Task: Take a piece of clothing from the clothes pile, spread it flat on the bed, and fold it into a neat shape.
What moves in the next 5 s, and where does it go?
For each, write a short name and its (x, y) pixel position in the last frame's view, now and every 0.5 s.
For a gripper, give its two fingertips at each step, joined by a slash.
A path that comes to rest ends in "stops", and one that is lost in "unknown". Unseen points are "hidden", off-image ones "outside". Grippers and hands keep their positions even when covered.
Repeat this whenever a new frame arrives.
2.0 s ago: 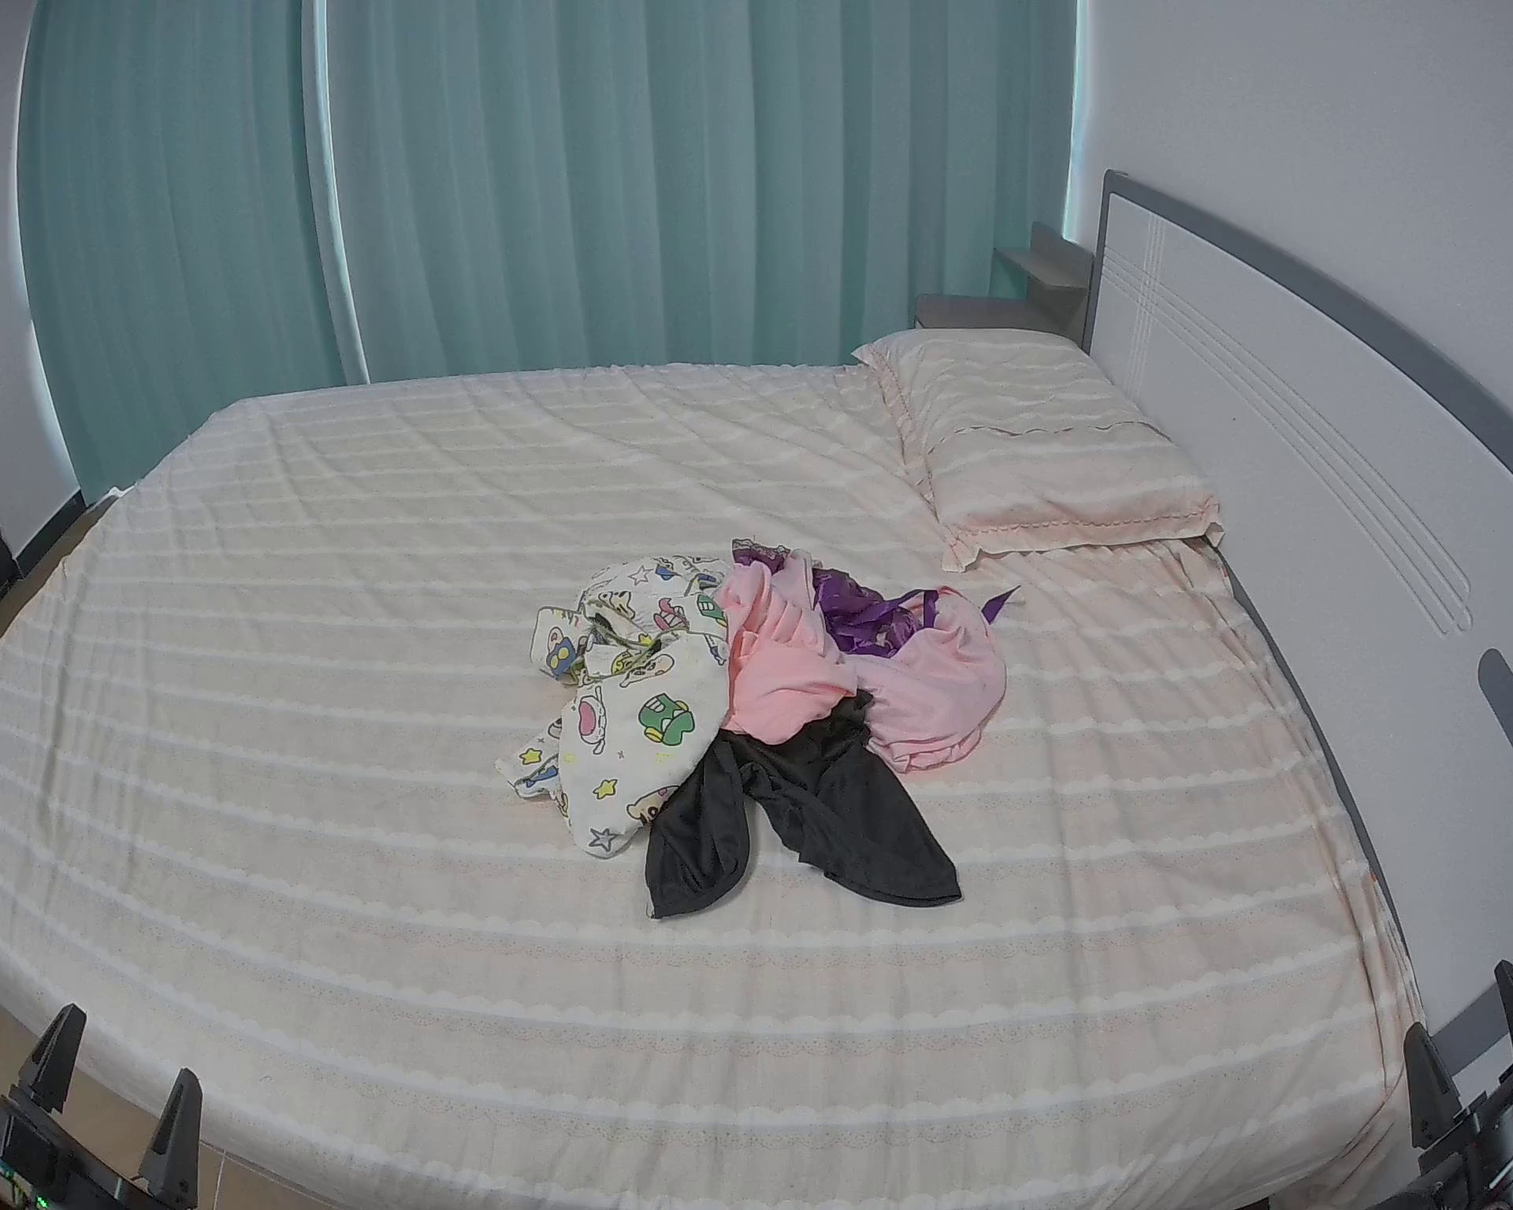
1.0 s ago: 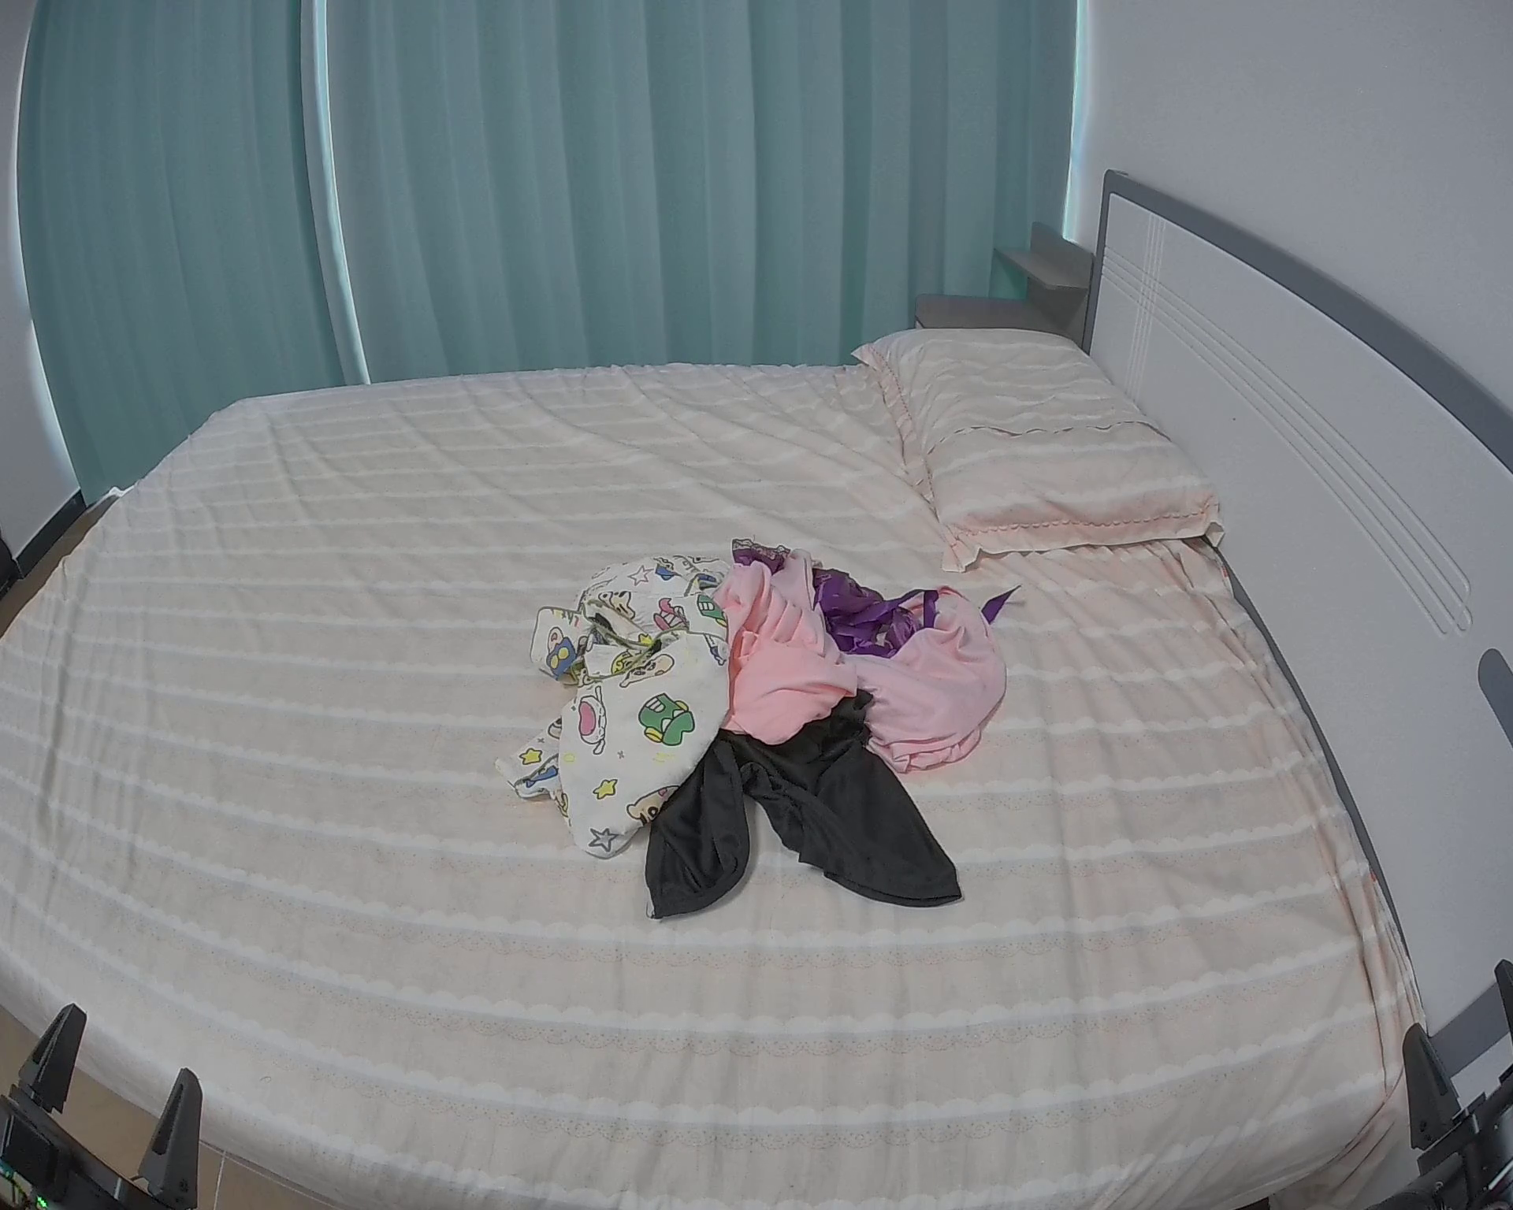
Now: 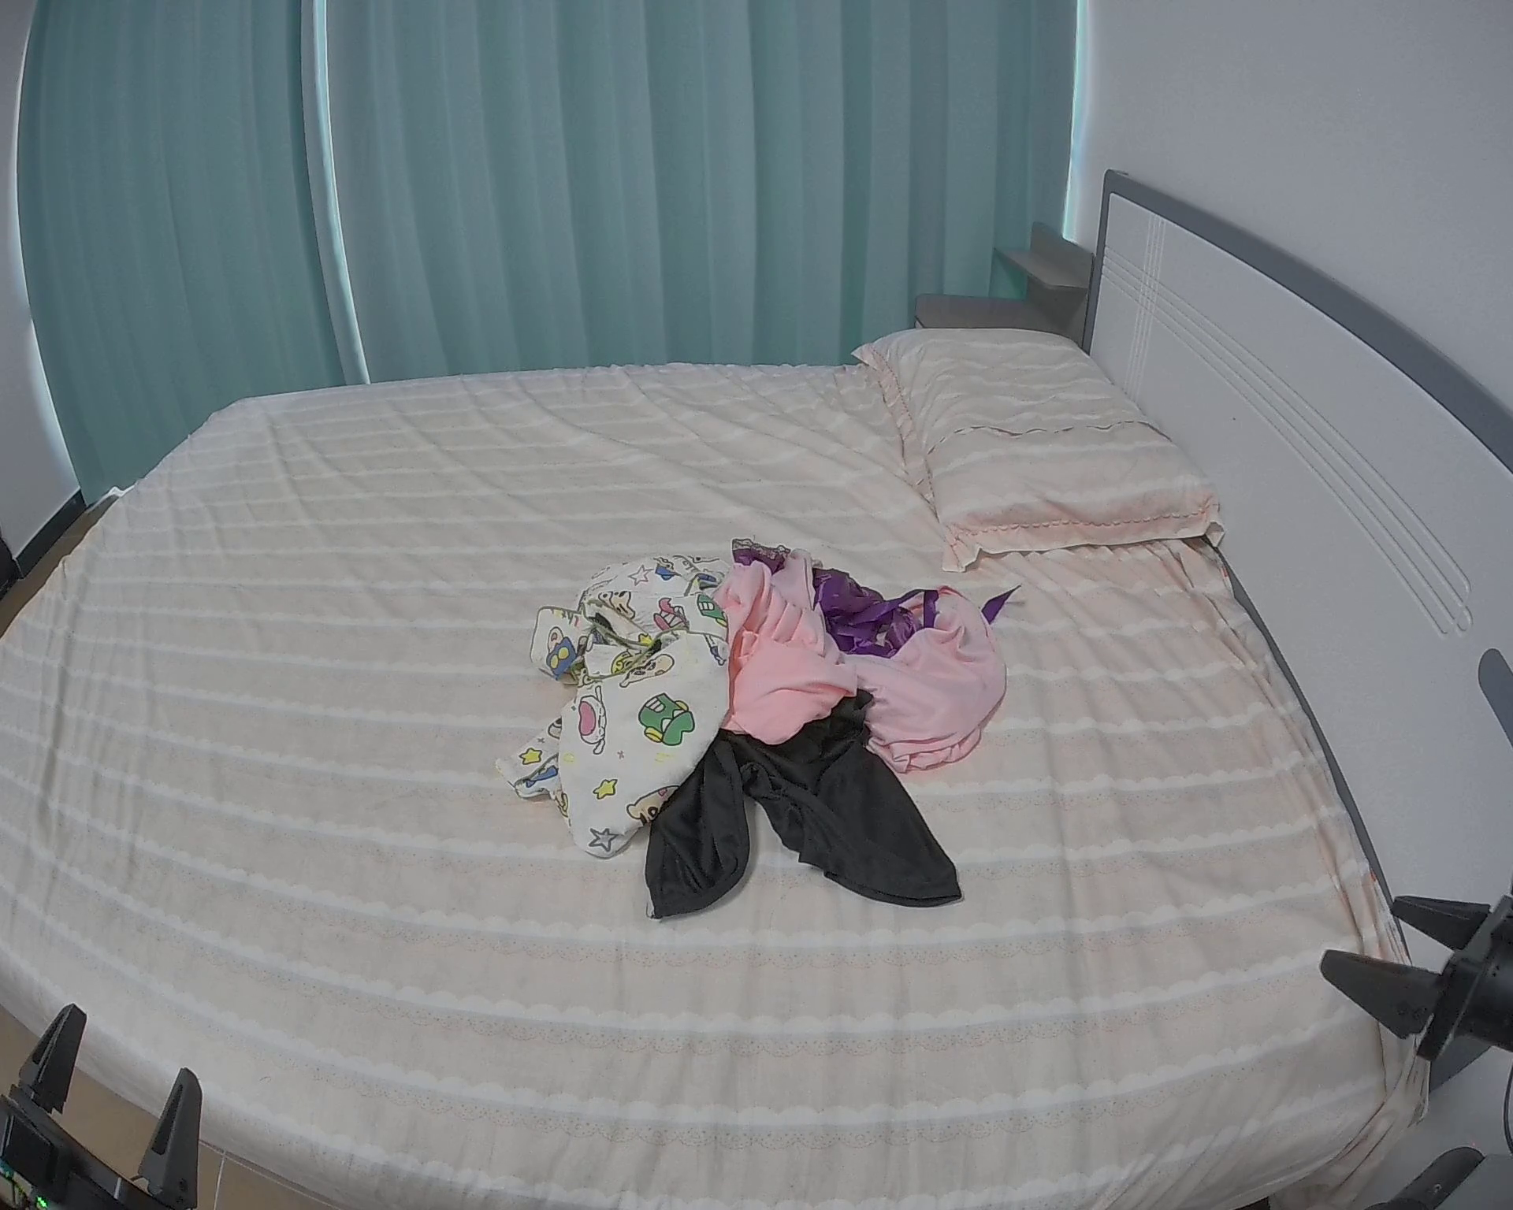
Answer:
robot's left gripper: (78, 1010)/(186, 1071) (79, 1010)/(186, 1071) (79, 1010)/(186, 1071) (78, 1010)/(186, 1071) (78, 1010)/(186, 1071) (78, 1009)/(186, 1071) (79, 1009)/(186, 1071) (71, 947)/(170, 1033) (264, 955)/(359, 1009) (438, 959)/(539, 947) (551, 888)/(650, 847)
robot's right gripper: (1329, 952)/(1396, 903) (1169, 859)/(1244, 856) (1025, 796)/(1108, 826) (928, 811)/(1011, 844) (868, 832)/(953, 858) (886, 853)/(891, 855) (940, 845)/(944, 848) (940, 844)/(944, 847) (938, 852)/(942, 855) (951, 859)/(954, 862) (954, 863)/(957, 865)

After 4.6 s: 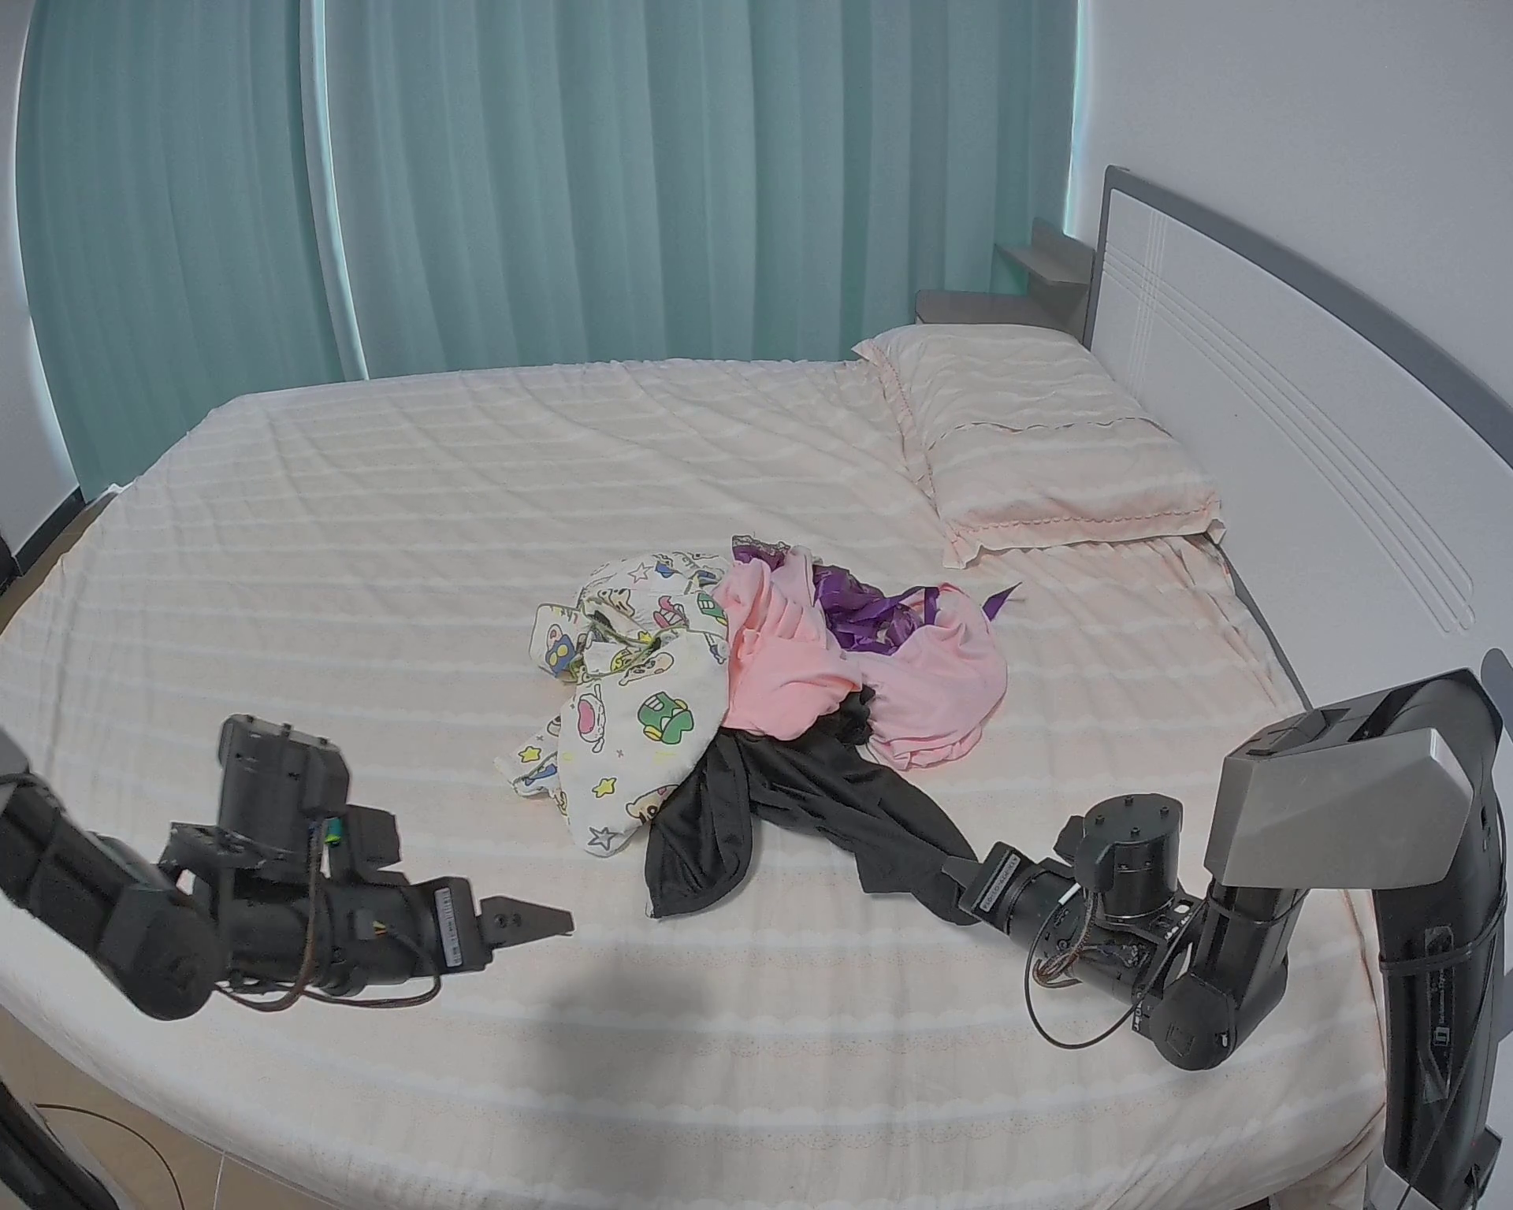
black T-shirt: (809, 806) (809, 806) (809, 806) (809, 806) (800, 809) (791, 816) (790, 818) (790, 818) (780, 796) (780, 751) (775, 792)
robot's left gripper: (464, 945)/(566, 926) (574, 886)/(673, 846) (631, 866)/(728, 830) (678, 872)/(712, 861) (656, 857)/(664, 854) (630, 867)/(664, 857) (610, 875)/(714, 843) (661, 870)/(670, 868) (635, 789)/(643, 787) (553, 588)/(560, 583) (485, 689)/(492, 683)
robot's right gripper: (952, 861)/(956, 863) (953, 864)/(957, 867) (952, 866)/(956, 868) (952, 863)/(956, 865) (951, 866)/(954, 869) (950, 868)/(954, 871) (951, 867)/(954, 869) (951, 865)/(955, 868) (945, 807)/(949, 809) (1037, 506)/(1039, 510) (1065, 642)/(1067, 645)

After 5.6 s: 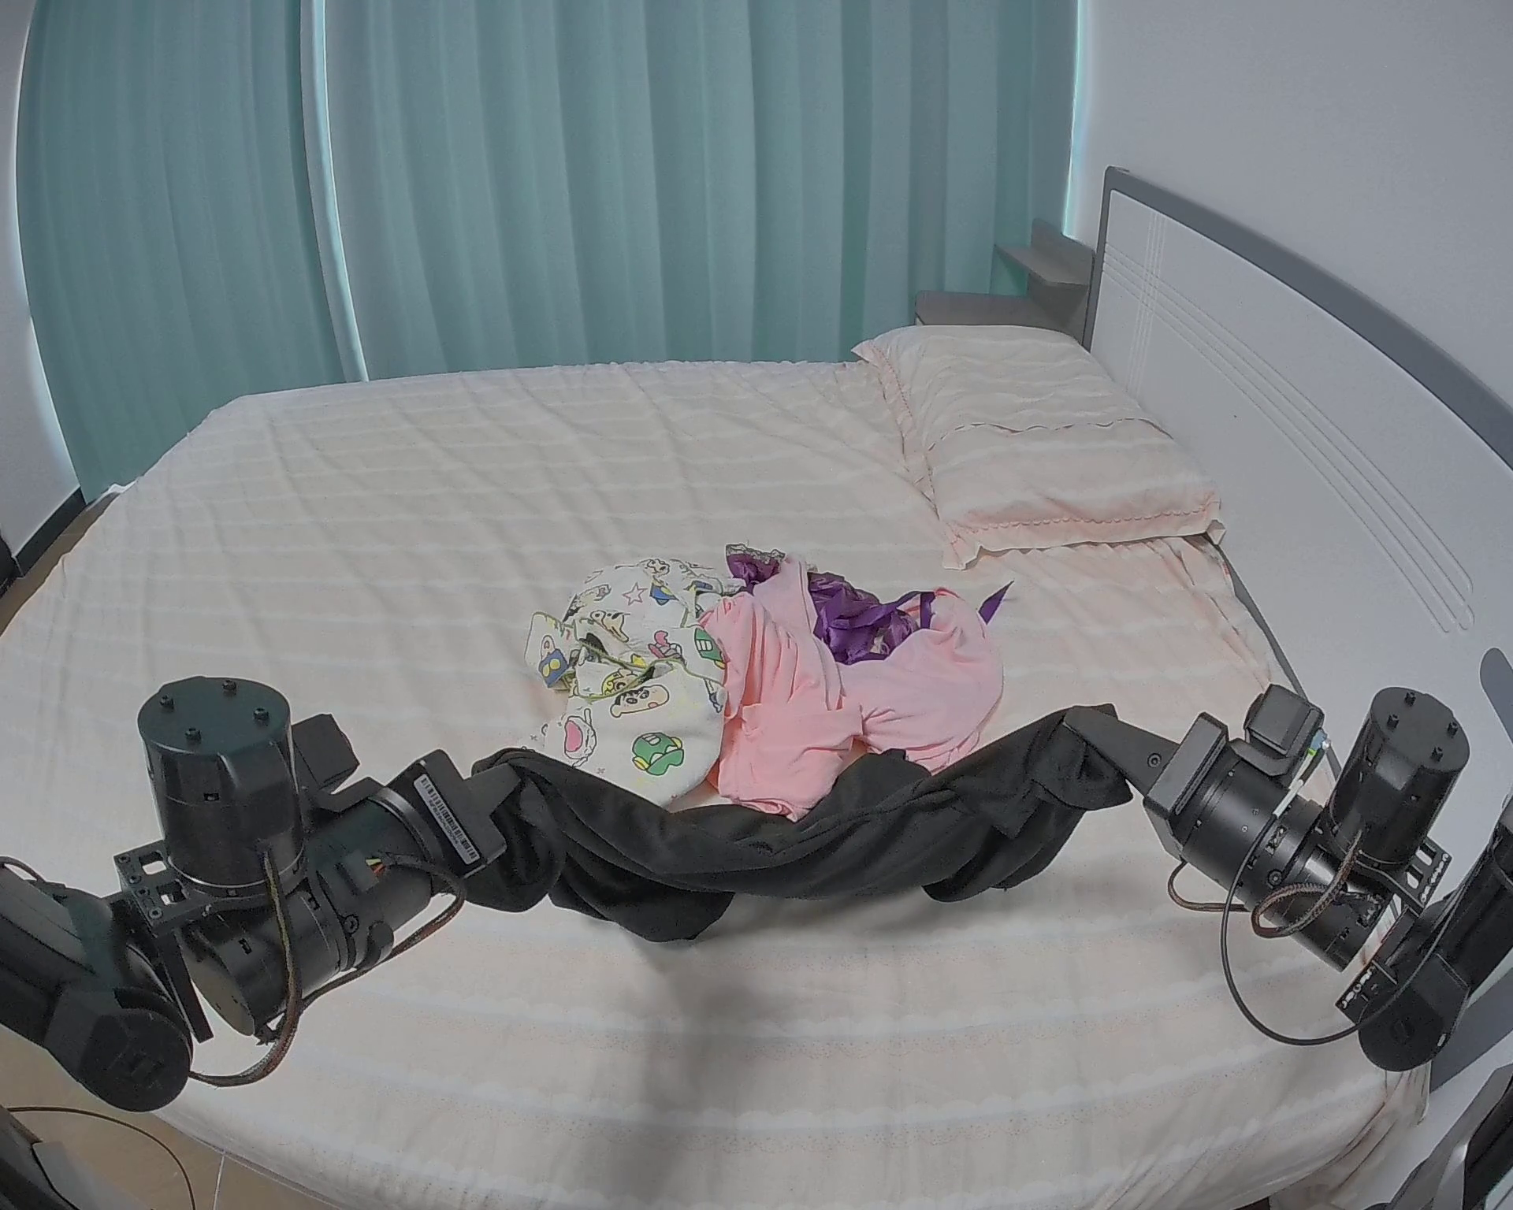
black T-shirt: (787, 832) (791, 807) (784, 793) (777, 799) (783, 813) (787, 822) (804, 834) (817, 845) (829, 856) (838, 858) (844, 855)
robot's left gripper: (501, 781)/(508, 776) (500, 798)/(507, 793) (502, 792)/(509, 787) (485, 768)/(492, 763) (483, 766)/(489, 760) (481, 764)/(487, 758) (473, 757)/(480, 752) (471, 756)/(477, 750) (468, 753)/(474, 748) (475, 765)/(481, 760) (482, 774)/(488, 769)
robot's right gripper: (1076, 713)/(1078, 717) (1092, 697)/(1094, 700) (1092, 695)/(1094, 699) (1092, 693)/(1094, 696) (1098, 686)/(1100, 690) (1097, 691)/(1098, 695) (1095, 691)/(1096, 694) (1087, 701)/(1089, 704) (1086, 702)/(1088, 705) (1100, 709)/(1102, 712) (1102, 722)/(1105, 724)

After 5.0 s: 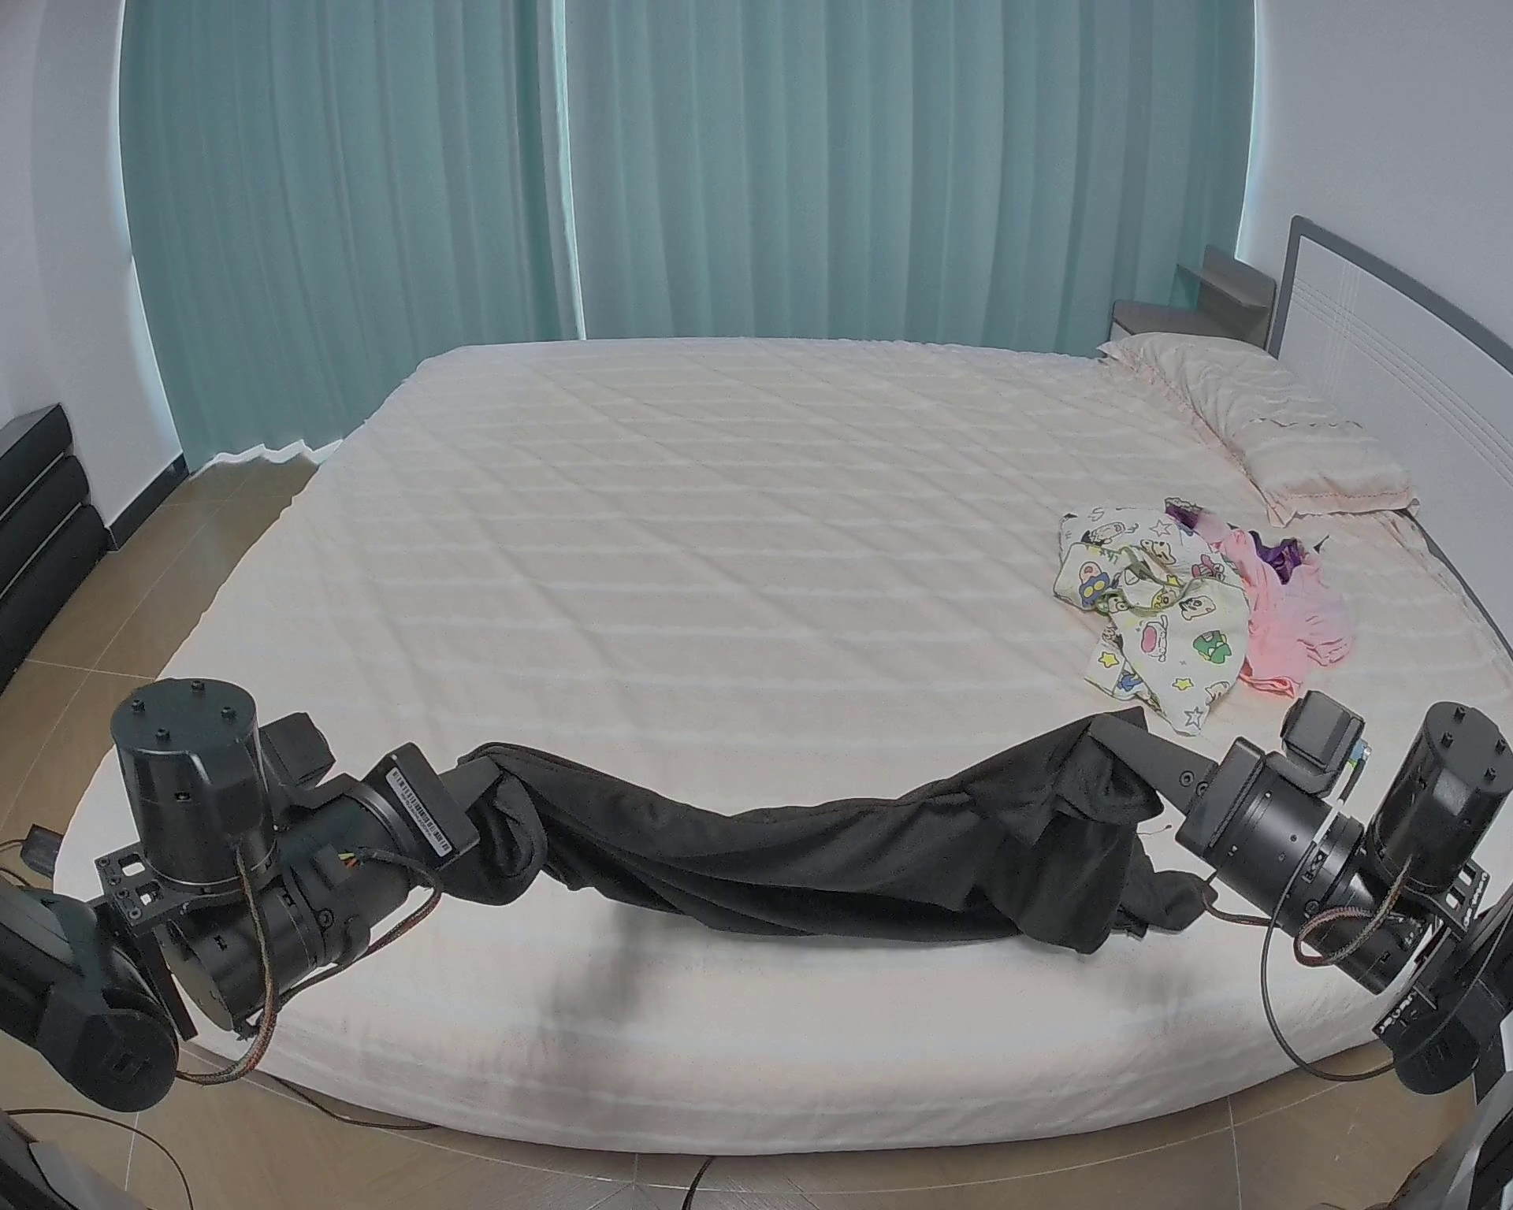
black T-shirt: (844, 855) (827, 822) (889, 722) (920, 690) (896, 730) (878, 752) (878, 812) (868, 862) (864, 916) (861, 949) (860, 955)
robot's left gripper: (482, 774)/(488, 769) (488, 772)/(494, 767) (389, 693)/(395, 687) (388, 593)/(394, 585) (496, 623)/(503, 616) (517, 610)/(523, 603) (537, 609)/(544, 603) (573, 648)/(579, 642) (574, 721)/(636, 672) (526, 747)/(609, 682) (494, 786)/(586, 725)
robot's right gripper: (1102, 722)/(1105, 724) (1133, 707)/(1135, 709) (1296, 446)/(1293, 452) (1296, 132)/(1296, 140) (1159, 286)/(1161, 292) (1116, 291)/(1118, 296) (1108, 341)/(1110, 346) (1072, 417)/(1075, 421) (1017, 488)/(1044, 523) (1033, 580)/(1097, 641) (1043, 591)/(1097, 661)

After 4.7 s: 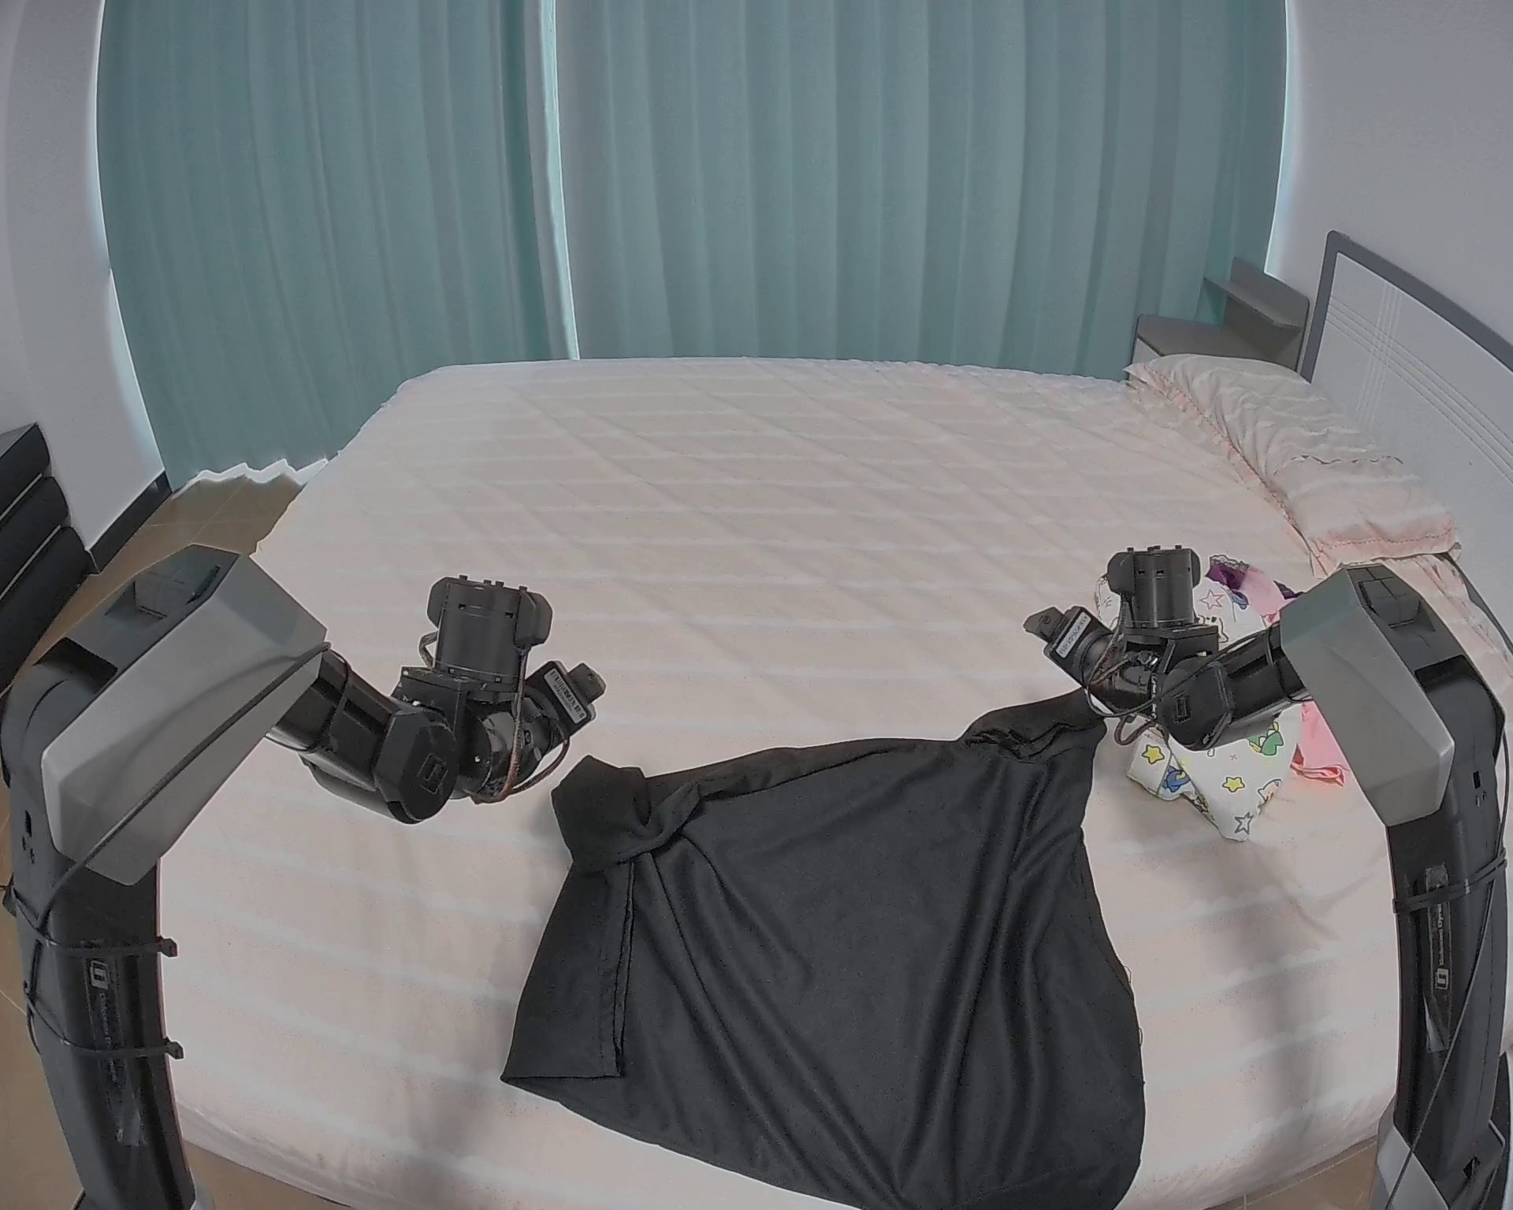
black T-shirt: (860, 955) (860, 955) (860, 955) (855, 955) (827, 956) (799, 957) (792, 963) (785, 969) (778, 969) (769, 969) (761, 969)
robot's left gripper: (510, 752)/(595, 689) (489, 814)/(584, 753) (496, 931)/(591, 871) (538, 1030)/(640, 983) (548, 1032)/(647, 978) (546, 1037)/(645, 984) (481, 1005)/(593, 974) (439, 1046)/(555, 1039) (361, 1021)/(474, 1017) (259, 1007)/(365, 1002) (219, 994)/(319, 987)
robot's right gripper: (1037, 624)/(1102, 681) (1051, 636)/(1110, 703) (1092, 757)/(1154, 816) (1085, 839)/(1152, 890) (1079, 840)/(1147, 889) (1079, 840)/(1147, 889) (1077, 849)/(1148, 894) (1074, 857)/(1147, 900) (1069, 864)/(1143, 906) stops

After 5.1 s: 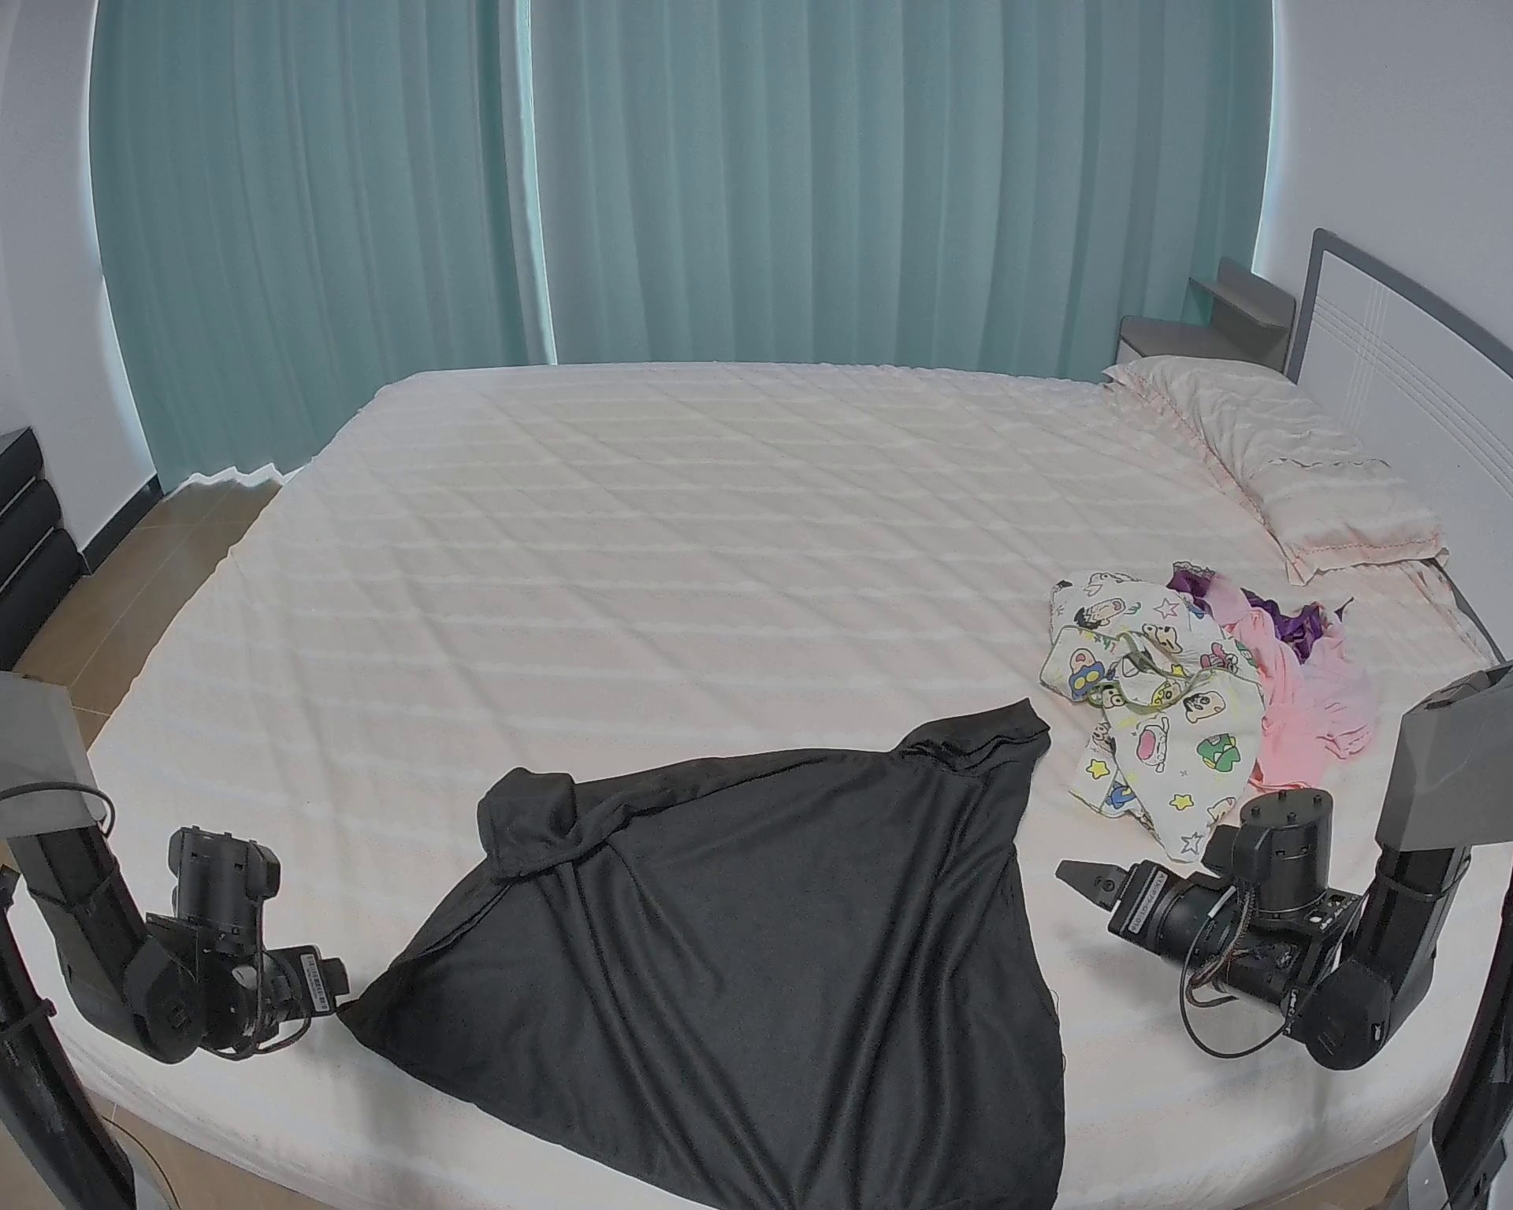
black T-shirt: (761, 969) (761, 969) (761, 969) (761, 968) (757, 960) (743, 942) (730, 931) (730, 936) (734, 926) (749, 882) (749, 867)
robot's left gripper: (237, 984)/(337, 973) (346, 842)/(439, 798) (496, 862)/(593, 814) (518, 871)/(611, 828) (537, 758)/(542, 754) (496, 669)/(500, 665) (463, 667)/(504, 635) (414, 706)/(489, 647) (415, 852)/(498, 791) (393, 932)/(475, 870) (383, 951)/(464, 891)
robot's right gripper: (1064, 866)/(1139, 907) (1062, 867)/(1136, 908) (1064, 864)/(1138, 906) (1063, 866)/(1137, 908) (1063, 864)/(1135, 908) (1060, 866)/(1132, 911) (1057, 871)/(1129, 913) (1057, 885)/(1129, 925) (1053, 890)/(1126, 930) stops

